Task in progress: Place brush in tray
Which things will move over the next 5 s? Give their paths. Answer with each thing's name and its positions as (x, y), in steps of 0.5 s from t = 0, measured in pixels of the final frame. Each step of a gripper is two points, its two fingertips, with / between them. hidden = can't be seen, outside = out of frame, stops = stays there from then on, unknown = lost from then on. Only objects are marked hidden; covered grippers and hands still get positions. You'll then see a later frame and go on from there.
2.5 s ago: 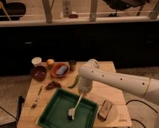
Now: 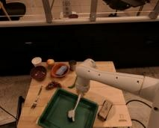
white dish brush: (75, 109) (72, 111) (69, 112) (69, 112) (71, 112) stops
robot's right gripper: (81, 98)/(79, 97) (78, 99)/(76, 98) (77, 101)/(70, 98) (82, 102)/(65, 97) (82, 102)/(64, 97) (82, 103)/(65, 98) (82, 103)/(65, 99) (82, 103)/(65, 98) (82, 101)/(65, 96) stops

